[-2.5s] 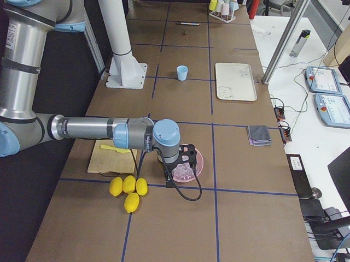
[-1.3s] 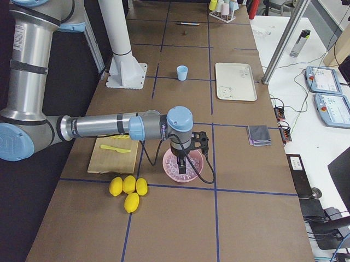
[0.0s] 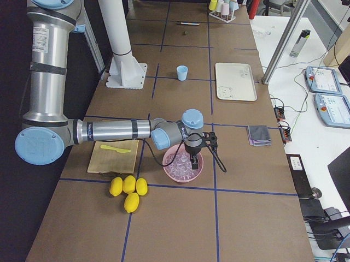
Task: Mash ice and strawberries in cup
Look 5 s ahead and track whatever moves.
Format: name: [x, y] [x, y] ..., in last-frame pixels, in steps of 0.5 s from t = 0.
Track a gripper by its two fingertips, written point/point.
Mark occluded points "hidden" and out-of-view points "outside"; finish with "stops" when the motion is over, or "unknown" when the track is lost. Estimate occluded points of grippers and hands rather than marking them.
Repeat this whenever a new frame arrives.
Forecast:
clear ice cube: [190, 169] [190, 169] [190, 169] [190, 169] [190, 169] [190, 169] [190, 169] [189, 168] [191, 160] [195, 145] [199, 131]
robot's right gripper: [192, 154]/[194, 168] [191, 154]/[194, 168] [190, 156]/[193, 169] [189, 157]/[191, 170] [189, 158]/[191, 169] [189, 158]/[191, 170] [188, 159]/[190, 170] [187, 161]/[189, 169] [186, 164]/[187, 167] [189, 158]/[190, 162] [196, 133]/[196, 136]

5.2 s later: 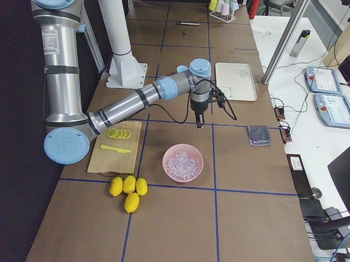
clear ice cube: [200, 127] [195, 105] [190, 84] [186, 67] [183, 68] [180, 69] hidden hidden hidden hidden hidden
robot's right gripper: [198, 123]/[199, 127] [201, 96]/[201, 99] [192, 73]/[192, 76] [186, 64]/[186, 66] [183, 65]/[183, 67] [181, 67]/[180, 69] [181, 63]/[181, 71] [188, 69]/[188, 77] [191, 83]/[194, 94] [190, 107]/[196, 120] [185, 124]/[192, 139]

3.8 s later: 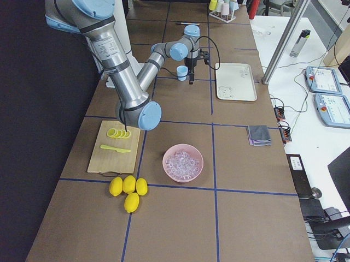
clear ice cube: [188, 165] [188, 165] [188, 165] [188, 165] [188, 165] [188, 165] [188, 165] [188, 165] [188, 163] [196, 142] [203, 112]
robot's right gripper: [190, 75]/[191, 84] [192, 96]/[197, 108] [187, 116]/[193, 130] [184, 135]/[192, 150] [181, 151]/[189, 165] [182, 154]/[189, 168] [181, 155]/[187, 167] [180, 157]/[185, 166] [181, 159]/[184, 164] [189, 141]/[192, 145] [201, 109]/[202, 113]

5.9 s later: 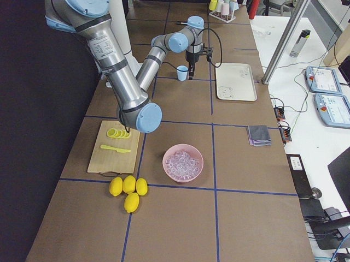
clear ice cube: [191, 79] [184, 65] [183, 67] [182, 69] hidden hidden hidden hidden hidden hidden hidden
robot's right gripper: [190, 76]/[190, 79] [185, 63]/[184, 66] [183, 62]/[182, 65] [183, 67]/[182, 69] [183, 64]/[182, 71] [192, 64]/[190, 72] [201, 80]/[203, 91] [199, 110]/[206, 123] [191, 137]/[198, 152] [189, 150]/[197, 165] [180, 156]/[187, 169]

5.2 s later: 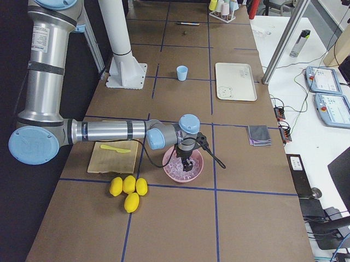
clear ice cube: [184, 169] [184, 168] [184, 167] [183, 167] [191, 143] [198, 119] [194, 93] [190, 69] [184, 68] hidden hidden
robot's right gripper: [178, 158]/[185, 170] [176, 160]/[181, 171] [175, 163]/[179, 170] [177, 163]/[179, 167] [186, 146]/[188, 150] [197, 115]/[197, 118] [194, 88]/[194, 91] [189, 67]/[189, 70] [184, 64]/[184, 66] [182, 66]/[182, 68] [181, 63]/[179, 70]

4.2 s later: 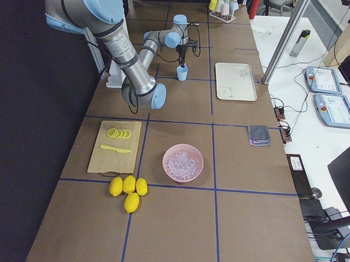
robot's left gripper: outside/[189, 2] outside/[189, 2] outside/[189, 2] outside/[189, 2] outside/[190, 2] outside/[191, 2] outside/[192, 1] outside/[195, 1] outside outside [200, 4]/[198, 8]
robot's right gripper: [183, 65]/[183, 67] [182, 66]/[181, 69] [181, 63]/[179, 70] [183, 61]/[181, 69] [197, 66]/[196, 75] [211, 86]/[214, 97] [211, 120]/[218, 134] [198, 156]/[206, 173] [182, 171]/[185, 192] [180, 169]/[182, 189] [179, 169]/[181, 189]

